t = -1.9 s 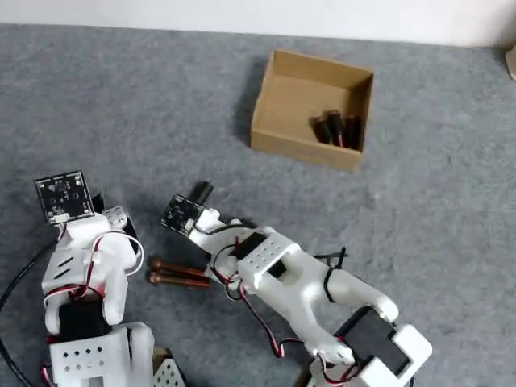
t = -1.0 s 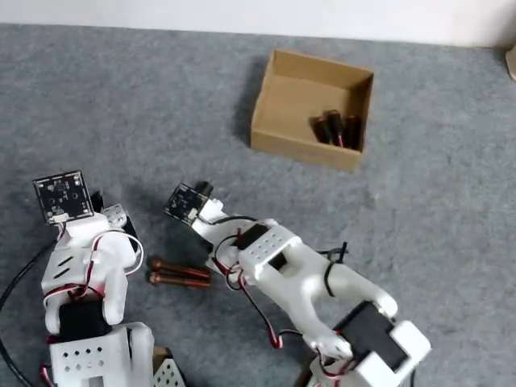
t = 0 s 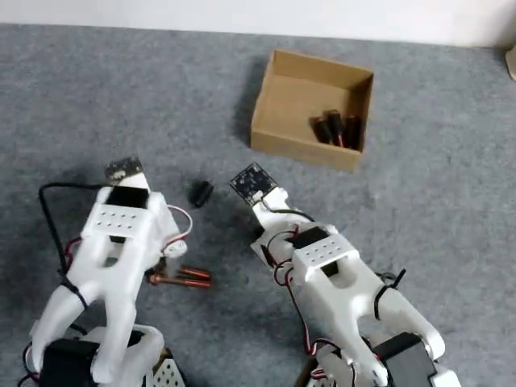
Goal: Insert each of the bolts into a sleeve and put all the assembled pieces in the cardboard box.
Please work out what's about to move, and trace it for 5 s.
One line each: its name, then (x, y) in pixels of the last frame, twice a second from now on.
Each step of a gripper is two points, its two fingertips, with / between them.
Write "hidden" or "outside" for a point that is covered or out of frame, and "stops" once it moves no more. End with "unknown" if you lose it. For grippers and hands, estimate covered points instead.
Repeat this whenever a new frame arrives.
copper bolt: (178, 268) (178, 268) (178, 268) (178, 269) (178, 270) (177, 274) (176, 271) (173, 268) (169, 228) (169, 189) (164, 171)
copper bolt: (178, 281) (178, 281) (178, 281) (178, 282) (178, 283) (177, 298) (177, 301) stops
left gripper: (145, 256)/(164, 254) (160, 260)/(176, 250) (161, 269)/(177, 258) (161, 271)/(176, 259) (161, 273)/(176, 260) (164, 283)/(175, 264) (165, 276)/(175, 264) (164, 268)/(174, 260) (163, 226)/(173, 224) (164, 190)/(174, 192) (163, 173)/(176, 171)
right gripper: (257, 237)/(271, 226) (257, 237)/(271, 226) (257, 237)/(271, 226) (257, 237)/(271, 226) (257, 237)/(271, 226) (257, 237)/(271, 226) (257, 237)/(271, 226) (257, 237)/(271, 226) (257, 234)/(270, 222) (251, 230)/(266, 218) (249, 224)/(265, 211)

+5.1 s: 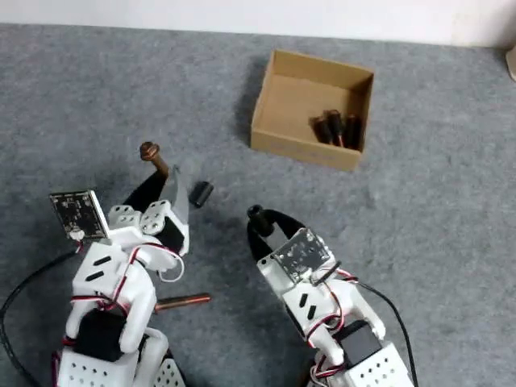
black sleeve: (260, 221) (247, 224) (246, 223) (250, 220) (249, 221) (251, 221) (256, 219) (255, 224) stops
copper bolt: (163, 168) (212, 170) (218, 181) (219, 188) (218, 181) (223, 188) (235, 199) (237, 203) (248, 217) (252, 223) (257, 228)
left gripper: (163, 169)/(176, 166) (210, 173)/(226, 169) (217, 184)/(232, 179) (218, 189)/(232, 185) (217, 184)/(232, 179) (220, 189)/(235, 184) (231, 198)/(246, 194) (232, 202)/(247, 198) (235, 206)/(251, 204) (236, 210)/(252, 214) (237, 215)/(261, 219)
right gripper: (248, 223)/(265, 210) (235, 226)/(251, 212) (234, 225)/(251, 210) (237, 222)/(254, 207) (237, 222)/(254, 207) (238, 222)/(255, 208) (244, 222)/(261, 207) (243, 226)/(260, 212) stops

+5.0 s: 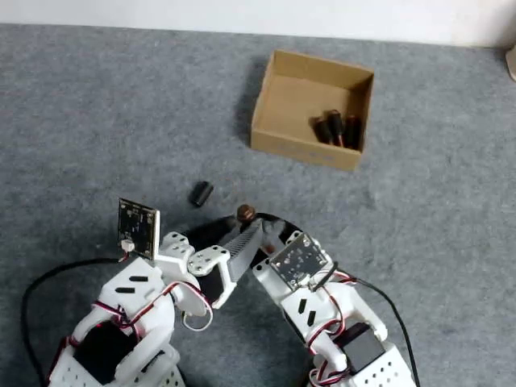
black sleeve: (255, 227) (256, 226) (264, 219) (285, 203) hidden hidden hidden hidden hidden hidden hidden
copper bolt: (257, 228) (257, 228) (265, 221) (285, 205) hidden hidden hidden hidden hidden hidden hidden
left gripper: (237, 215)/(261, 219) (184, 186)/(197, 193) (189, 178)/(192, 182) (184, 170)/(188, 175) (177, 180)/(183, 183) (170, 190)/(177, 191) (163, 198)/(172, 198) (158, 201)/(166, 201) (140, 197)/(149, 195) (167, 264)/(179, 263) (180, 305)/(194, 309)
right gripper: (242, 227)/(259, 213) (242, 226)/(260, 212) (251, 220)/(268, 207) (276, 201)/(293, 190) (292, 177)/(310, 168) (309, 153)/(326, 146) (321, 132)/(338, 127) (315, 121)/(334, 117) (287, 119)/(306, 111) (293, 110)/(312, 103) (293, 110)/(312, 103)

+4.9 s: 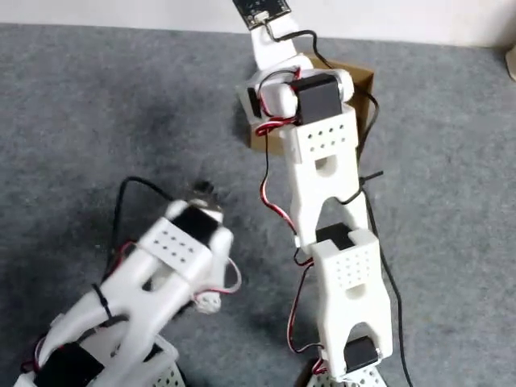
copper bolt: (177, 302) hidden (177, 302) hidden hidden (172, 263) hidden hidden (165, 252) (168, 256) (175, 274)
left gripper: (181, 305)/(194, 307) (178, 308)/(190, 318) (177, 298)/(190, 304) (173, 287)/(186, 288) (169, 264)/(182, 262) (163, 245)/(175, 240) (165, 250)/(177, 246) (164, 254)/(176, 250) (156, 248)/(168, 239) (157, 252)/(169, 238) (164, 268)/(178, 257)
right gripper: (293, 110)/(312, 103) (294, 110)/(314, 103) (289, 121)/(308, 114) (289, 121)/(308, 114) (289, 121)/(309, 114) (289, 121)/(309, 114) (289, 121)/(309, 114) (289, 121)/(309, 114) (289, 122)/(308, 114) (287, 124)/(306, 117) (286, 125)/(306, 118)

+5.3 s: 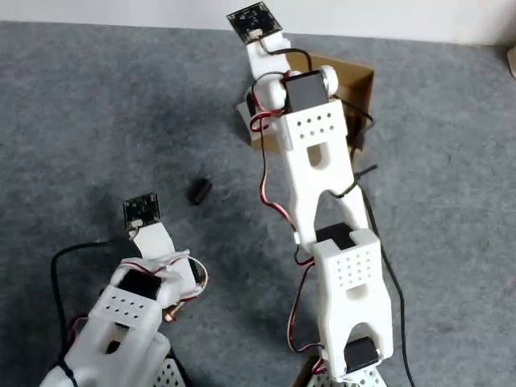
copper bolt: (185, 295) (185, 295) hidden hidden (185, 295) (185, 295) (185, 295) hidden hidden hidden (132, 223)
left gripper: (167, 282)/(182, 276) (168, 284)/(183, 279) (170, 287)/(185, 286) (171, 289)/(187, 292) (171, 292)/(186, 295) (170, 295)/(184, 298) (165, 288)/(176, 292) (143, 254)/(151, 253) (123, 259)/(123, 249) (112, 253)/(110, 243) (117, 227)/(118, 221)

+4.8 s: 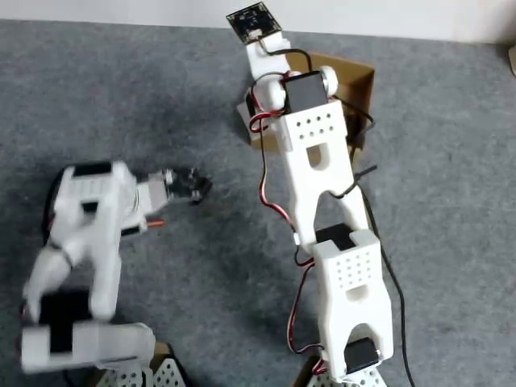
copper bolt: (133, 226) (131, 218) (129, 210) (129, 210) (129, 210) (130, 210) (135, 210) stops
left gripper: (117, 232)/(115, 223) (118, 219)/(121, 218) (119, 206)/(127, 214) (123, 207)/(133, 217) (127, 208)/(139, 219) (130, 209)/(142, 222) (129, 206)/(135, 222) (130, 206)/(135, 219) stops
right gripper: (286, 125)/(306, 118) (284, 129)/(304, 123) (282, 134)/(302, 127) (268, 134)/(288, 129) (255, 135)/(274, 130) (241, 138)/(260, 134) (228, 149)/(247, 152) (293, 113)/(312, 105) (378, 122)/(395, 113) (377, 178)/(387, 171) (375, 233)/(380, 228)

